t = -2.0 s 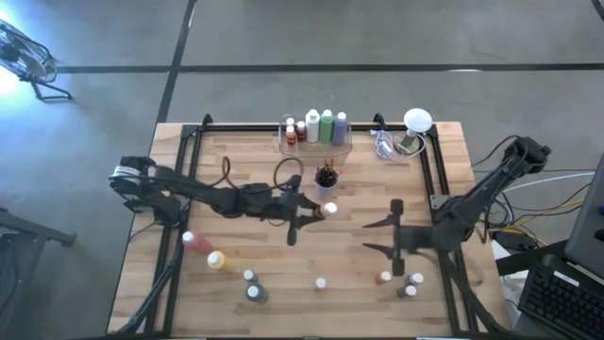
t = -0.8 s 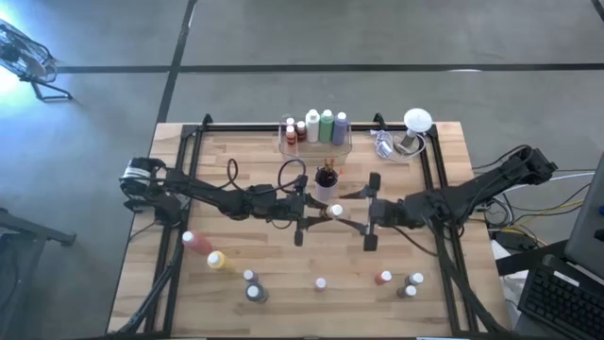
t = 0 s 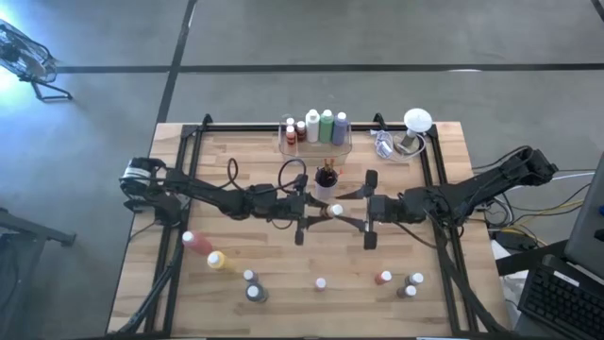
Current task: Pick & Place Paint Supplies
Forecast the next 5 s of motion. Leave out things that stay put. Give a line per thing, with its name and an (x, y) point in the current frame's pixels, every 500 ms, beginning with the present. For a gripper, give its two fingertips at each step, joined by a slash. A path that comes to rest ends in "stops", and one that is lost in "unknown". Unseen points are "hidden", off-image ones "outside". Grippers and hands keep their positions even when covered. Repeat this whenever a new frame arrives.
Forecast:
small amber paint bottle: (333, 211) (333, 211) (333, 210) (332, 207) (333, 189) (328, 150) (314, 131) (306, 131) (302, 131) (302, 132) (300, 136)
robot's left gripper: (333, 207)/(332, 216) (333, 207)/(332, 216) (333, 208)/(332, 216) (332, 207)/(332, 217) (319, 181)/(325, 201) (296, 173)/(304, 191) (287, 174)/(295, 192) (281, 168)/(290, 185) stops
robot's right gripper: (336, 215)/(337, 198) (333, 215)/(334, 197) (332, 213)/(333, 199) (333, 210)/(333, 202) (334, 191)/(335, 183) (329, 148)/(331, 141) (310, 130)/(311, 124) (300, 125)/(303, 120) (296, 130)/(300, 126) stops

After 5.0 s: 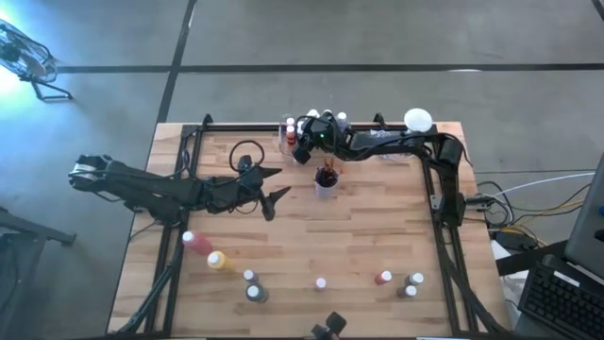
robot's right gripper: (297, 133)/(300, 128) (297, 133)/(301, 129) (298, 135)/(301, 131) (298, 135)/(302, 131) (298, 135)/(301, 131) (298, 133)/(301, 129) (297, 132)/(301, 128) (296, 133)/(302, 127) (297, 134)/(300, 129) (301, 133)/(304, 129) (341, 143)/(342, 140)

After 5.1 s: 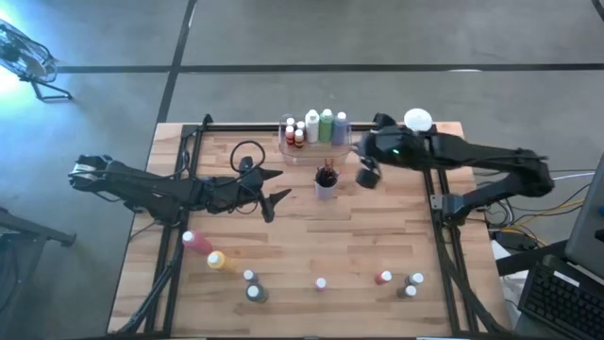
robot's left gripper: (282, 171)/(290, 188) (282, 171)/(289, 188) (282, 171)/(289, 188) (281, 173)/(288, 191) (276, 197)/(278, 215) (274, 203)/(275, 221) (274, 203)/(275, 221) (274, 203)/(275, 221) (272, 205)/(273, 223) (255, 237)/(252, 257) (218, 233)/(224, 249)
robot's right gripper: (350, 149)/(351, 145) (377, 189)/(377, 186) (383, 240)/(382, 238) (388, 266)/(387, 259) (381, 271)/(379, 261) (385, 279)/(385, 265) (389, 278)/(389, 265) (390, 283)/(391, 268) (385, 282)/(386, 265) (371, 270)/(370, 253) (368, 266)/(368, 248)

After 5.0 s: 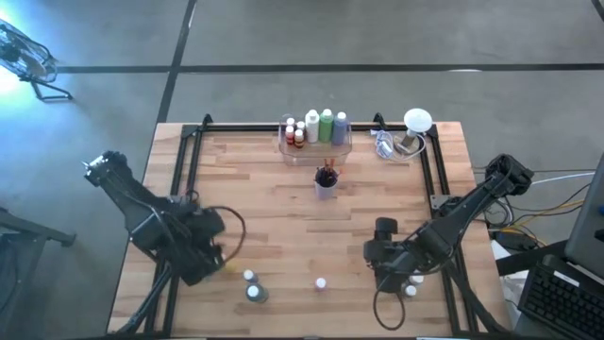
large pink paint bottle: hidden hidden (198, 244) (198, 244) (198, 243) (197, 243) (208, 229) (222, 212) (263, 176) (280, 146) (292, 136)
robot's left gripper: (218, 233)/(224, 249) (203, 231)/(211, 242) (185, 237)/(193, 245) (177, 239)/(186, 246) (184, 232)/(192, 240) (184, 235)/(191, 242) (188, 232)/(193, 238) (204, 209)/(209, 216) (242, 169)/(246, 177) (263, 136)/(267, 142) (281, 122)/(285, 128)
robot's right gripper: (368, 266)/(368, 248) (367, 254)/(368, 238) (366, 241)/(367, 229) (366, 242)/(367, 228) (366, 241)/(367, 229) (366, 242)/(367, 228) (367, 236)/(368, 226) (373, 209)/(373, 202) (391, 166)/(392, 163) (408, 139)/(412, 135) (408, 139)/(414, 133)

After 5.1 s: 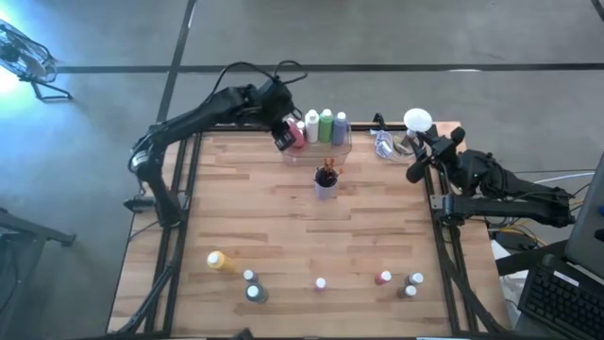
large pink paint bottle: (294, 134) (290, 141) (290, 143) stops
robot's left gripper: (282, 119)/(286, 126) (282, 125)/(286, 131) (283, 131)/(287, 136) (286, 134)/(289, 139) (286, 130)/(291, 139) (275, 114)/(281, 124) (254, 137)/(260, 149) (232, 178)/(236, 189) (223, 201)/(225, 212) (208, 239)/(209, 249) (197, 255)/(199, 264)
robot's right gripper: (408, 139)/(414, 134) (406, 141)/(413, 135) (405, 142)/(414, 134) (407, 140)/(412, 136) (408, 139)/(411, 137) (408, 139)/(410, 138) (407, 140)/(411, 137) (406, 141)/(412, 136) (400, 147)/(404, 143) stops

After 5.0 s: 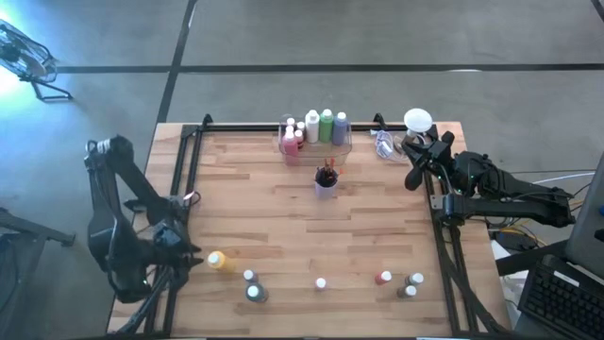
large yellow paint bottle: (222, 262) (222, 262) (222, 262) (222, 262) (222, 261) (222, 260) (226, 247) (235, 228) (257, 198) (278, 167) (295, 143)
robot's left gripper: (197, 255)/(199, 264) (200, 253)/(205, 266) (204, 255)/(210, 271) (210, 251)/(217, 266) (212, 253)/(218, 267) (214, 256)/(217, 263) (215, 251)/(218, 258) (228, 223)/(232, 231) (249, 193)/(254, 200) (269, 150)/(274, 157) (287, 122)/(291, 128)

